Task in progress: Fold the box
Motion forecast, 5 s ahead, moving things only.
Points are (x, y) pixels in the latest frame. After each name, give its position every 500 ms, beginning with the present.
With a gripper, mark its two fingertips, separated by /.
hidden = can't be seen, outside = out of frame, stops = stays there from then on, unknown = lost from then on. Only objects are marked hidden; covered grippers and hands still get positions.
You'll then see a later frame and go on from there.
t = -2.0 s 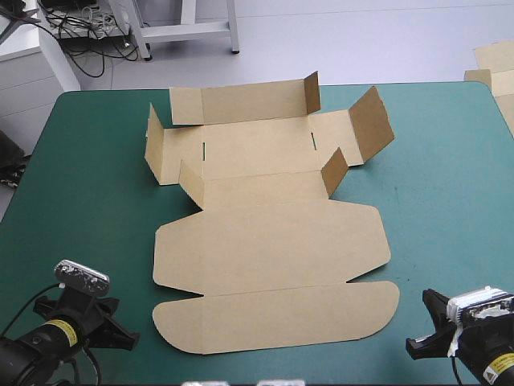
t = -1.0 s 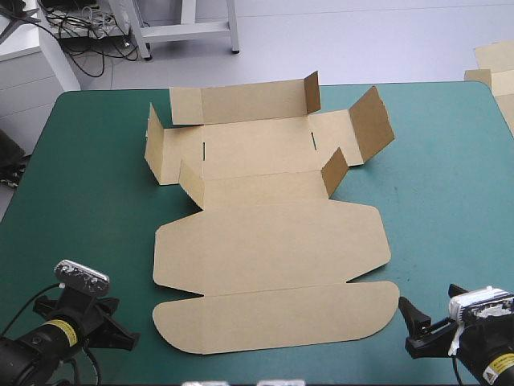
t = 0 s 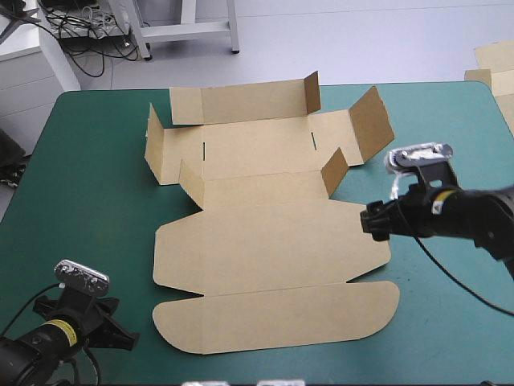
brown cardboard box: (271, 219) (271, 219) (271, 219) (273, 220) (277, 219) (288, 205) (289, 187) (276, 197) (270, 217) (275, 236) (279, 256)
left gripper: (115, 299)/(118, 302) (115, 299)/(118, 302) (115, 299)/(118, 302) (115, 299)/(118, 302) (115, 299)/(118, 302) (115, 299)/(118, 301) (111, 284)/(115, 287) (102, 268)/(106, 271) (98, 264)/(102, 267) stops
right gripper: (368, 219)/(385, 203) (328, 164)/(348, 150) (326, 174)/(347, 166) (330, 172)/(341, 168) (334, 165)/(337, 166) (333, 135)/(336, 135) (320, 106)/(322, 103) (289, 113)/(290, 110) (274, 127)/(275, 120) (276, 135)/(279, 125) (278, 144)/(283, 130)

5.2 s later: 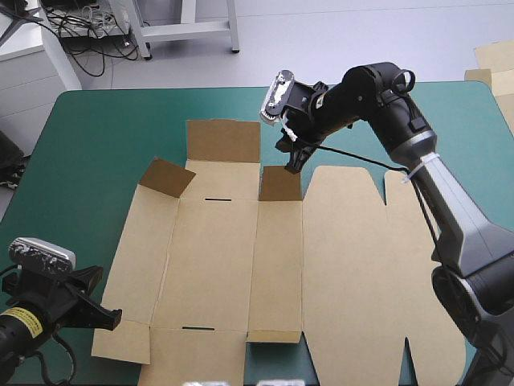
left gripper: (98, 266)/(102, 269) (100, 269)/(104, 271) (101, 268)/(105, 271) (127, 247)/(131, 249) (155, 193)/(159, 196) (122, 170)/(126, 173) (78, 169)/(79, 176) (98, 196)/(91, 206) (132, 254)/(117, 268) (150, 279)/(134, 291) (144, 282)/(138, 288)
right gripper: (279, 148)/(285, 132) (325, 117)/(337, 100) (384, 144)/(403, 127) (418, 244)/(438, 234) (431, 286)/(443, 282) (441, 293)/(447, 290) stops

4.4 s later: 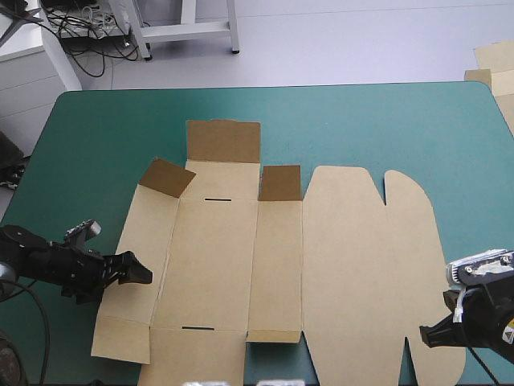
brown cardboard box: (281, 265) (282, 265) (283, 265) (284, 259) (284, 245) (284, 249) (285, 264) (283, 270) (282, 276) stops
left gripper: (151, 278)/(133, 292) (145, 281)/(138, 289) (142, 284)/(140, 288) (145, 265)/(143, 269) (151, 209)/(153, 212) (187, 169)/(189, 173) (228, 156)/(229, 161) (230, 166)/(231, 171) (233, 176)/(233, 181) stops
right gripper: (444, 294)/(448, 291) (444, 294)/(448, 291) (444, 294)/(448, 291) (444, 289)/(449, 287) (445, 278)/(450, 276) (453, 267)/(458, 265) (458, 260)/(472, 258) (450, 259)/(483, 257) (442, 258)/(495, 256) (435, 203)/(473, 205) (409, 162)/(431, 153)

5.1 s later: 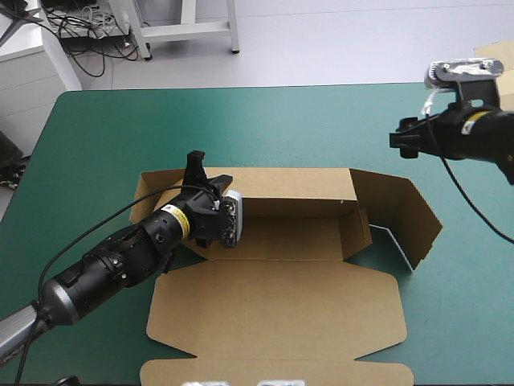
brown cardboard box: (281, 277) (281, 277) (280, 277) (278, 277) (276, 276) (274, 275) (268, 274) stops
left gripper: (232, 178)/(232, 183) (231, 177)/(231, 182) (229, 177)/(229, 182) (228, 177)/(228, 182) (226, 175)/(226, 179) (223, 172)/(223, 176) (218, 169)/(218, 174) (213, 167)/(214, 172) (213, 167)/(214, 172) (215, 170)/(216, 175) (218, 174)/(218, 178)
right gripper: (403, 155)/(421, 143) (369, 147)/(397, 138) (363, 154)/(393, 148) (368, 172)/(396, 167) (372, 186)/(397, 179) (375, 198)/(396, 190) (373, 206)/(384, 200) (351, 206)/(355, 203) (332, 225)/(333, 221) (326, 219)/(328, 215) (321, 211)/(323, 207)

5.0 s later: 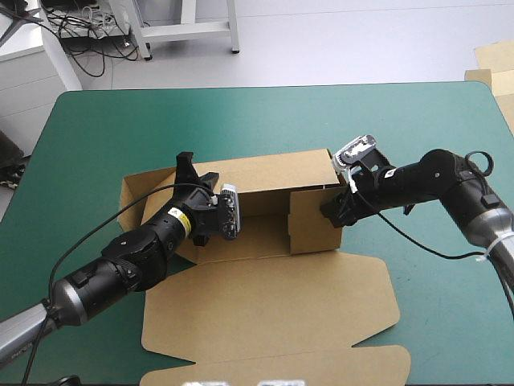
brown cardboard box: (265, 272) (268, 270) (288, 261) (295, 253) (292, 254) (294, 258) (296, 264) (303, 272) (307, 273) (307, 265) (307, 262)
left gripper: (218, 174)/(218, 179) (220, 174)/(220, 179) (245, 161)/(253, 188) (261, 166)/(269, 188) (247, 170)/(250, 175) (169, 143)/(172, 147) (99, 144)/(103, 147) (106, 183)/(110, 186) (104, 179)/(109, 181) (105, 182)/(110, 185) (105, 183)/(110, 186)
right gripper: (321, 211)/(323, 207) (330, 198)/(340, 194) (337, 185)/(342, 181) (341, 175)/(346, 172) (341, 176)/(346, 173) (341, 179)/(346, 176) (342, 181)/(347, 178) (348, 184)/(353, 181) (350, 182)/(359, 178) (340, 170)/(363, 163) (349, 149)/(373, 140)

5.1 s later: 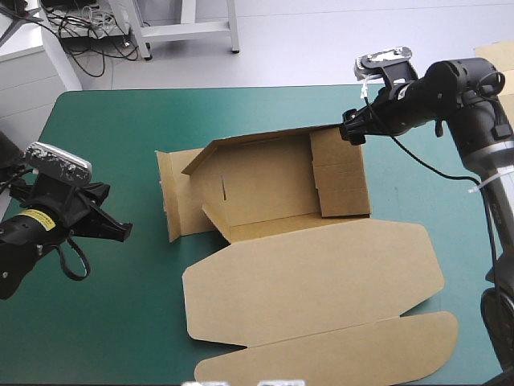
brown cardboard box: (307, 262) (307, 262) (306, 262) (302, 259) (307, 252) stops
right gripper: (353, 142)/(377, 132) (347, 148)/(370, 139) (336, 160)/(359, 153) (345, 161)/(352, 158) (351, 150)/(357, 147) (348, 159)/(353, 157) (341, 167)/(353, 162) (345, 149)/(366, 140) (359, 133)/(374, 126) (352, 141)/(368, 134) (336, 156)/(356, 147)

